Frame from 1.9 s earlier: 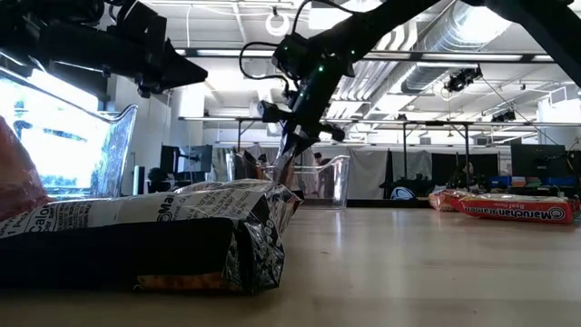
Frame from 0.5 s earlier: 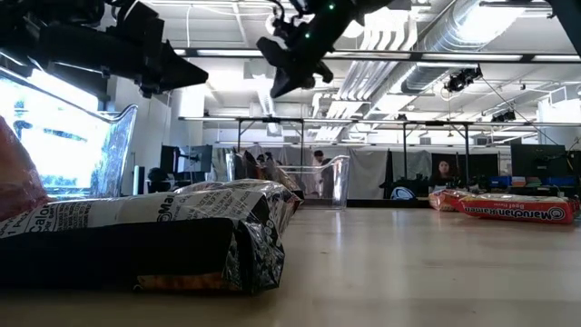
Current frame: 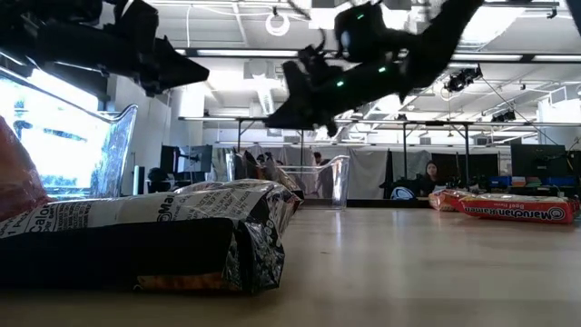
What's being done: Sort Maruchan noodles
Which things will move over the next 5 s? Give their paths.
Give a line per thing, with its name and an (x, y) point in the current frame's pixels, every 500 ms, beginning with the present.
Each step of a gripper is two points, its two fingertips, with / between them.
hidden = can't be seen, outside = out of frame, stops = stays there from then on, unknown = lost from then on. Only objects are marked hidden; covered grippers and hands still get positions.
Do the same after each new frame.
red Maruchan beef ramen packet: (516, 209) (516, 209) (516, 200) (516, 191) (504, 207) (473, 210) (398, 211) (386, 210) (390, 202) (395, 189) (399, 176)
robot's left gripper: (209, 76)/(210, 73) (209, 71)/(208, 68) (212, 79)/(209, 76) (222, 63)/(217, 60) (249, 90)/(244, 88) (290, 136)/(287, 135) (327, 184)/(327, 191) (333, 205)/(334, 217) (327, 193)/(327, 194) (352, 139)/(352, 139) (353, 134)/(353, 134)
robot's right gripper: (266, 123)/(266, 123) (387, 126)/(387, 126) (522, 162)/(522, 162) (542, 213)/(542, 213) (505, 179)/(505, 179) (505, 201)/(505, 201) (440, 199)/(440, 199) (423, 199)/(423, 199) (397, 162)/(398, 164) (386, 117)/(381, 124) (391, 137)/(385, 149)

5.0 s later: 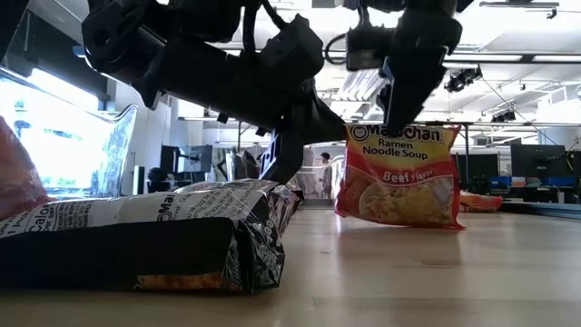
red Maruchan beef ramen packet: (399, 176) (399, 176) (434, 147) (477, 44) hidden hidden hidden hidden hidden hidden hidden
robot's left gripper: (353, 134)/(353, 134) (353, 132)/(353, 133) (333, 132)/(334, 137) (291, 124)/(291, 126) (286, 131)/(286, 134) (286, 133)/(285, 135) (285, 136)/(285, 138) (283, 139)/(282, 142) stops
robot's right gripper: (391, 137)/(385, 149) (395, 168)/(391, 173) (424, 145)/(418, 148) (493, 46)/(483, 53) outside outside outside outside outside outside outside

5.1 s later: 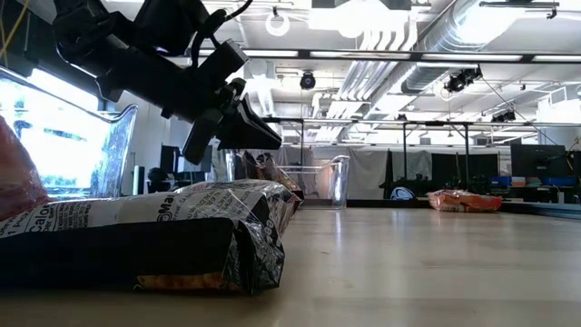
black Maruchan fire noodle packet: (145, 238) (145, 238) (145, 238) (158, 236) (224, 224) (290, 213) (306, 211) (317, 210) (328, 209) (339, 208) (345, 207)
clear plastic bin: (60, 158) (56, 160) (52, 162) stops
robot's left gripper: (281, 143)/(281, 145) (284, 128)/(282, 129) (264, 122)/(259, 123) (258, 133)/(254, 134) (269, 95)/(264, 96) (254, 85)/(250, 86) (250, 98)/(246, 99) (255, 101)/(252, 103) (278, 153)/(275, 158) (284, 195)/(282, 209) (285, 212)/(282, 218)
robot's right gripper: outside outside (435, 54)/(435, 54) (293, 111)/(293, 111) (266, 205)/(266, 205) (315, 164)/(315, 164) (324, 200)/(324, 200) (391, 205)/(391, 205) (393, 189)/(393, 189) (395, 168)/(395, 168) (392, 165)/(392, 165)

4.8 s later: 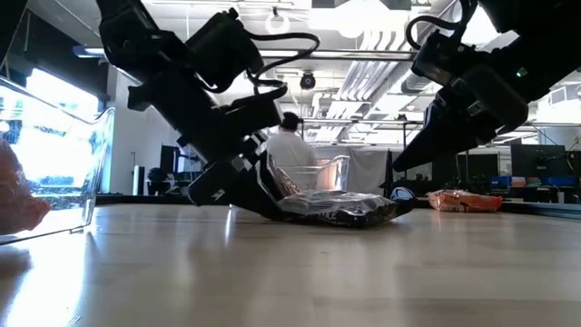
black Maruchan fire noodle packet: (341, 208) (350, 205) (360, 189) (369, 181) (368, 175) (351, 175) (339, 177) (345, 182) stops
robot's left gripper: (285, 206)/(281, 219) (291, 207)/(290, 207) (310, 165)/(310, 165) (326, 140)/(326, 140) (332, 127)/(332, 127) (326, 134)/(326, 134) (345, 116)/(345, 116) (370, 134)/(370, 134) (373, 140)/(373, 140) stops
robot's right gripper: (393, 167)/(393, 167) (386, 157)/(386, 157) (375, 115)/(375, 117) (373, 81)/(381, 100) (403, 142)/(412, 160) (397, 150)/(404, 156) (379, 147)/(389, 154) (370, 142)/(381, 152) (367, 135)/(380, 150) (342, 104)/(364, 136) (336, 133)/(363, 162)

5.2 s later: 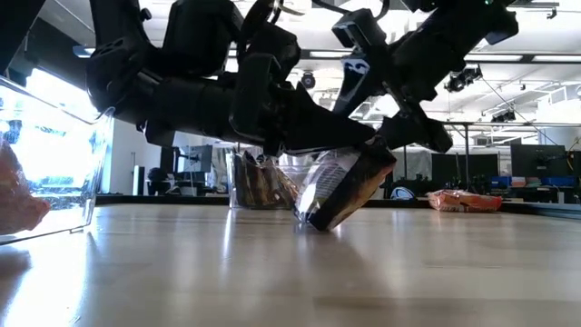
black Maruchan fire noodle packet: (345, 185) (337, 186) (337, 167) (336, 135) (331, 126) (326, 117) (314, 147) (311, 171) (307, 180) (297, 181) (292, 182)
black Maruchan fire noodle packet: (285, 187) (285, 187) (285, 187) (285, 187) (285, 187) (285, 187) (285, 187) (285, 187) (284, 185) (278, 182) (273, 181)
robot's left gripper: (374, 136)/(374, 136) (375, 136)/(375, 136) (364, 135)/(364, 134) (285, 74)/(282, 73) (238, 54)/(237, 51) (237, 74)/(235, 72) stops
robot's right gripper: (326, 131)/(352, 160) (314, 163)/(336, 187) (321, 163)/(327, 171) (322, 93)/(327, 103) (323, 70)/(328, 76) (318, 104)/(325, 107) (305, 148)/(311, 149) (307, 160)/(314, 161) (304, 170)/(311, 170) (279, 161)/(292, 164) (282, 164)/(295, 167)

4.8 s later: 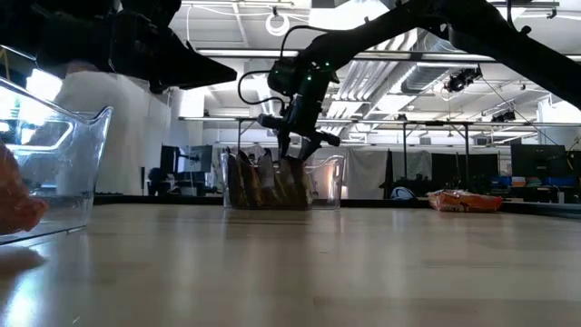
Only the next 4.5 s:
robot's right gripper: (282, 164)/(295, 167) (281, 160)/(293, 162) (282, 140)/(282, 140) (274, 97)/(274, 97) (299, 125)/(299, 125) (418, 158)/(418, 158) (430, 150)/(430, 150) (445, 167)/(445, 167) (442, 177)/(442, 177) (445, 181)/(445, 181)

